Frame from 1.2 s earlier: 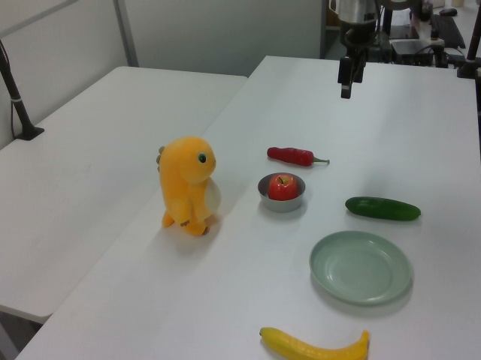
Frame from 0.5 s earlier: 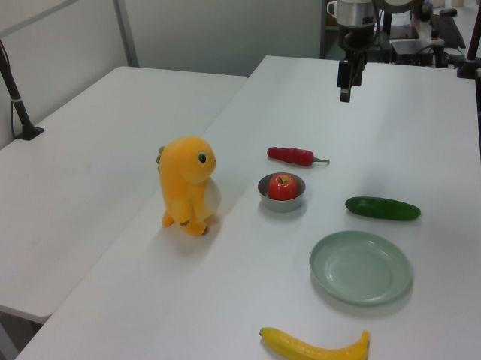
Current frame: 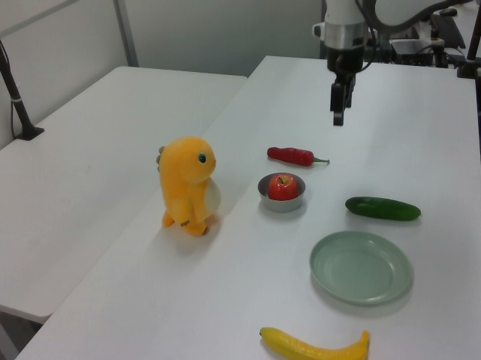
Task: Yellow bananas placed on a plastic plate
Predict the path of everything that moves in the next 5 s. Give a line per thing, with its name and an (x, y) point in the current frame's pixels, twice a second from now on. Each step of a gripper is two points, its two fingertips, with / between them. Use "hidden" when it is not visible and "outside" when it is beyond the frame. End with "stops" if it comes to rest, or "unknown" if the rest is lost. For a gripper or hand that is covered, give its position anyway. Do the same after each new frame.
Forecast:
yellow banana: (316, 353) (316, 353) (316, 353) (316, 353) (316, 353) (316, 353) (316, 353) (307, 348) (291, 290) (322, 254) (345, 262)
gripper: (347, 110)/(339, 127) (325, 150)/(315, 168) (321, 231)/(308, 257) (325, 299)/(314, 336) (316, 317)/(305, 355) (320, 333)/outside (322, 357)/outside (318, 358)/outside (289, 308)/(285, 322) (330, 255)/(328, 267) (352, 247)/(350, 266)

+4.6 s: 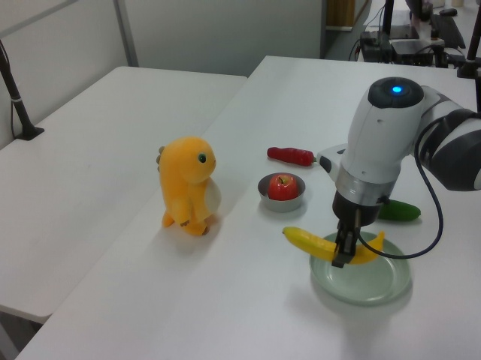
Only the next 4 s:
yellow banana: (334, 249) (348, 266) (353, 269) stops
gripper: (339, 253)/(337, 265) (353, 242)/(350, 268) (355, 227)/(350, 260) (362, 174)/(358, 204) (360, 118)/(348, 138) (361, 113)/(350, 130) (359, 117)/(349, 134) stops

